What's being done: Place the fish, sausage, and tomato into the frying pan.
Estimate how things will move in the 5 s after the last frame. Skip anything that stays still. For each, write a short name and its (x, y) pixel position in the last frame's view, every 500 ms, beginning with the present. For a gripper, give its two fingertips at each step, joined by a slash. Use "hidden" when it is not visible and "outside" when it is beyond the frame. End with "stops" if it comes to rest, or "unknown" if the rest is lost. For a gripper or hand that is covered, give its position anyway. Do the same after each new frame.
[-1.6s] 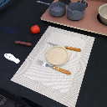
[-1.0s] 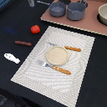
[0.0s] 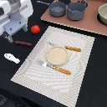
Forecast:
white toy fish: (12, 58) (12, 58) (12, 58) (12, 58) (12, 58) (12, 58) (14, 56) (23, 40) (36, 22) (46, 11) (53, 4)
gripper: (11, 37)/(24, 28) (7, 48)/(20, 38) (6, 55)/(18, 46) (7, 58)/(19, 49) (8, 60)/(19, 50) (10, 58)/(18, 52) (10, 56)/(14, 53) (20, 40)/(24, 36) (34, 19)/(36, 15) (45, 10)/(47, 7) (53, 3)/(54, 0)

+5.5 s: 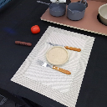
white toy fish: (58, 1) (57, 9) stops
gripper: outside (58, 3)/(59, 1) (56, 2)/outside (50, 6)/outside (44, 15)/(49, 7) (35, 26)/(41, 17) (25, 39)/(32, 29) (23, 45)/(28, 35) (21, 47)/(26, 37) (21, 46)/(25, 38) (23, 43)/(24, 41)

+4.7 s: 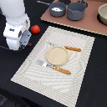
brown sausage: (23, 43) (26, 43) (36, 25) (44, 12) (49, 4) (54, 2) (57, 2) (58, 7) stops
gripper: (22, 45)/(25, 39) (25, 42)/(26, 40) (36, 28)/(37, 26) (45, 9)/(45, 8) (50, 3)/(50, 1) outside (60, 0)/outside outside outside (48, 3)/outside (41, 15)/(38, 7)

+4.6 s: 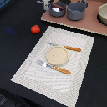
red tomato: (35, 29) (35, 29) (35, 29) (35, 29) (35, 30) (35, 30) (36, 29) (40, 18) (48, 3) (52, 1) (54, 2)
gripper: (47, 5)/outside (40, 17)/(37, 9) (37, 23)/(33, 15) (37, 29)/(32, 21) (37, 33)/(33, 25) (37, 34)/(34, 27) (38, 32)/(35, 27) (43, 20)/(39, 16) (51, 5)/(46, 2) (56, 1)/outside (56, 1)/outside

